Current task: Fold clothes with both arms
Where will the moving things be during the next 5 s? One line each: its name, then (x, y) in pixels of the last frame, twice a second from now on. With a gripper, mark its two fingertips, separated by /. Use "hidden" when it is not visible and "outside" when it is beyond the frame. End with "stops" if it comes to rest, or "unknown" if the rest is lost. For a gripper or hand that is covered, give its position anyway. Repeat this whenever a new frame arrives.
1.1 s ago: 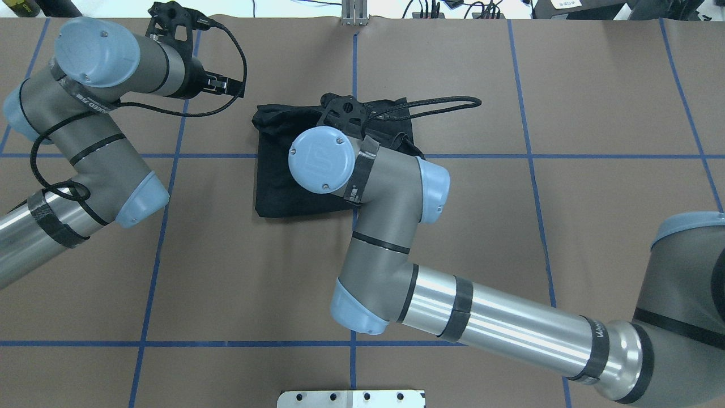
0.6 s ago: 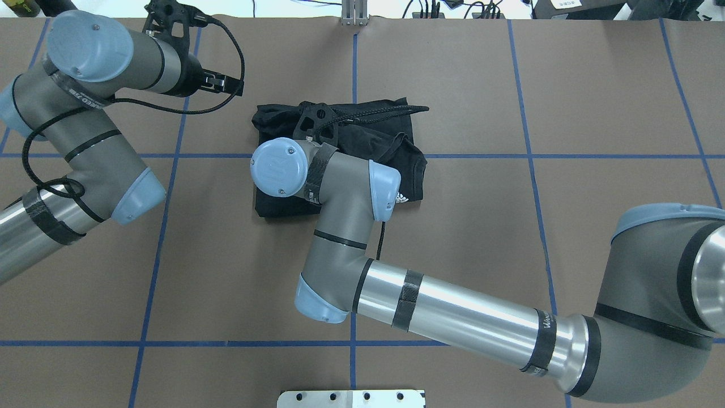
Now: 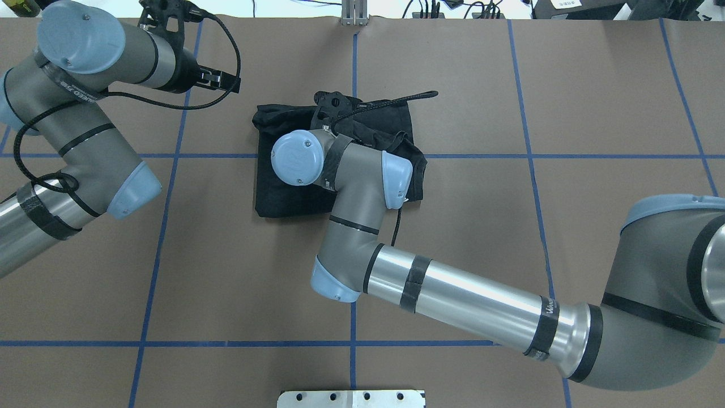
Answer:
black folded garment: (336, 158) (350, 136) (359, 122) stops
robot's left gripper: (196, 78)/(237, 87) (191, 74)/(233, 84) (185, 77)/(226, 87) (179, 81)/(221, 91) (161, 74)/(205, 89) (89, 54)/(136, 79) outside/(47, 80) outside outside outside outside
robot's right gripper: (354, 143)/(354, 143) (384, 86)/(384, 86) (385, 67)/(392, 67) (374, 60)/(392, 62) (414, 71)/(457, 73) (521, 92)/(569, 85) (671, 115)/(722, 103) outside outside outside outside

